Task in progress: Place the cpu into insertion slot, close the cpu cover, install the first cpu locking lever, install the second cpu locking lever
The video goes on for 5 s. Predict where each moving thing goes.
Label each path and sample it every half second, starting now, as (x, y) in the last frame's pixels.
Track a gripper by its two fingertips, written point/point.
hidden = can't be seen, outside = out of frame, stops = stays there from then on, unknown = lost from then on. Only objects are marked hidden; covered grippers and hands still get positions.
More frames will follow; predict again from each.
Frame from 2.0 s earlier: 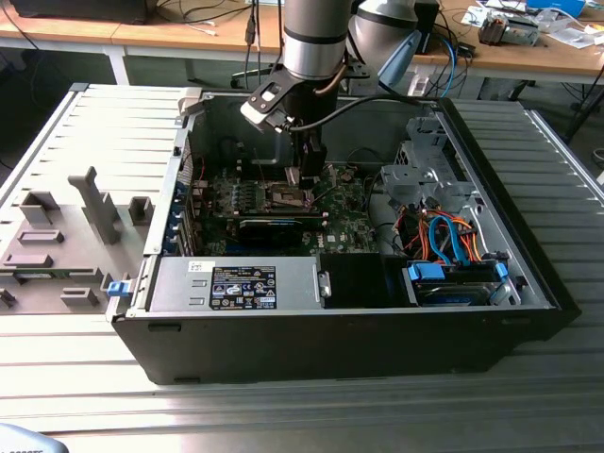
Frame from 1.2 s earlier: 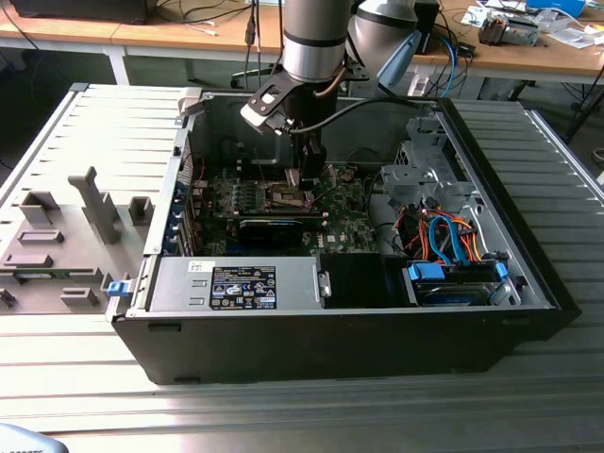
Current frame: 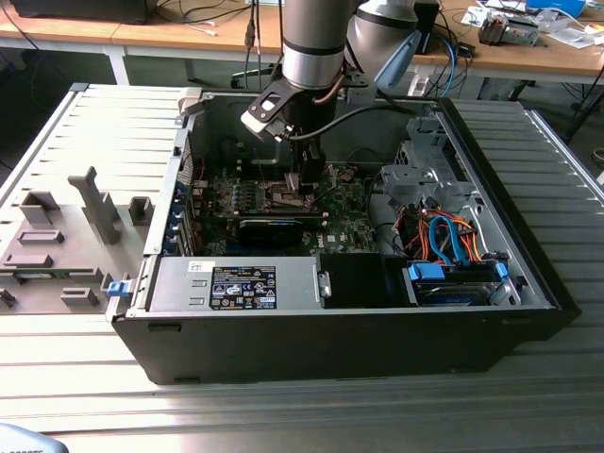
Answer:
gripper: (305, 195)/(300, 177) (305, 195)/(300, 177) (305, 196)/(300, 178) (305, 197)/(300, 179) (304, 199)/(299, 181) (304, 202)/(299, 184) (304, 205)/(299, 187) (304, 208)/(299, 190) (303, 208)/(299, 190) (301, 206)/(297, 188) (297, 206)/(293, 188)

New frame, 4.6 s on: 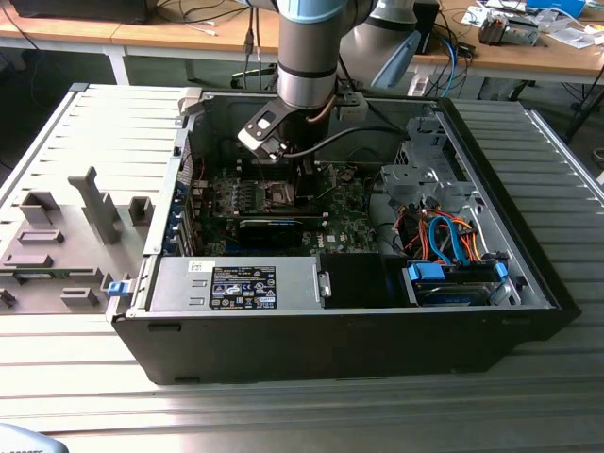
square silver CPU: (299, 193) (296, 192) (294, 192) (292, 192) (291, 192) (289, 192) stops
gripper: (300, 206)/(296, 188) (296, 206)/(293, 188) (294, 205)/(291, 187) (292, 204)/(290, 186) (291, 202)/(288, 184) (290, 203)/(288, 185) (287, 203)/(286, 186) stops

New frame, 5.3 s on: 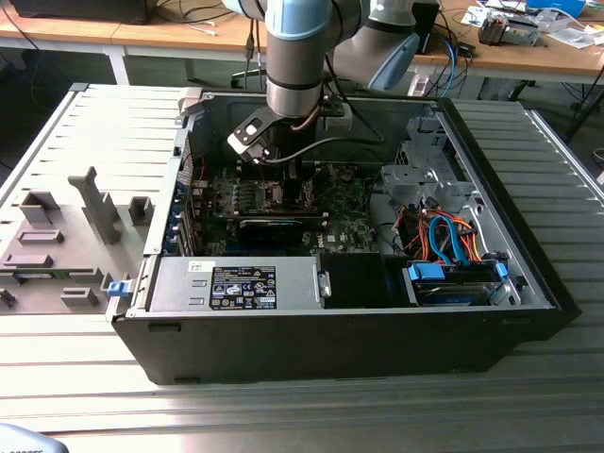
gripper: (289, 208)/(287, 190) (289, 209)/(287, 188) (289, 206)/(287, 185) (289, 200)/(287, 179) (289, 197)/(287, 182) (288, 193)/(287, 188) (288, 190)/(288, 190) stops

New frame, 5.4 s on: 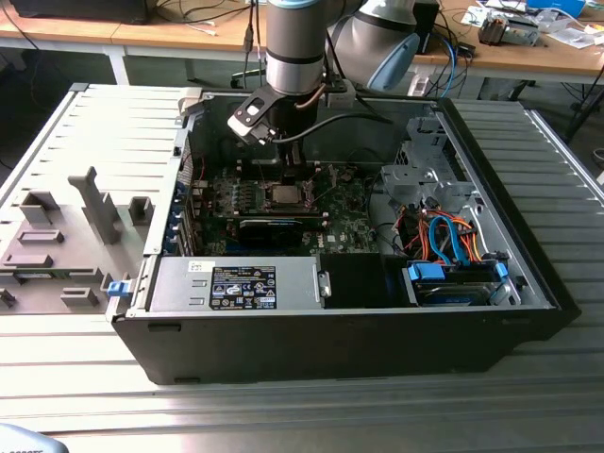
gripper: (288, 185)/(288, 185) (288, 185)/(288, 185) (288, 183)/(288, 183) (288, 182)/(288, 182) (288, 180)/(288, 180) (288, 179)/(288, 178) (288, 177)/(288, 176) (288, 175)/(288, 175) (289, 174)/(288, 173) (289, 170)/(289, 170) (289, 167)/(289, 166)

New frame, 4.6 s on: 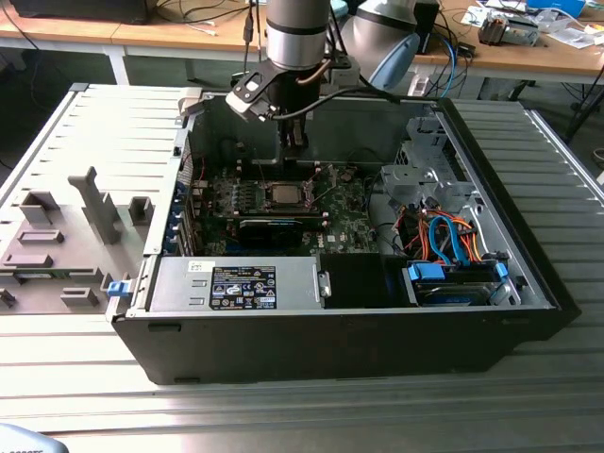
gripper: (289, 170)/(289, 169) (289, 166)/(289, 166) (289, 163)/(289, 163) (289, 161)/(289, 161) (289, 161)/(289, 161) (290, 161)/(289, 161) (293, 161)/(293, 161) (298, 161)/(298, 161) (301, 161)/(301, 161) (309, 161)/(309, 161) (316, 163)/(316, 162)

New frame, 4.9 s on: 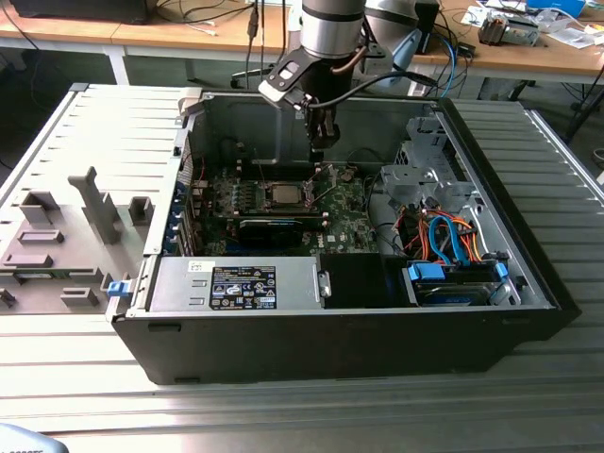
gripper: (315, 162)/(315, 162) (322, 163)/(322, 163) (332, 165)/(331, 165) (340, 166)/(340, 166) (349, 167)/(349, 167) (353, 170)/(353, 170) (352, 175)/(352, 175) (350, 178)/(350, 178) stops

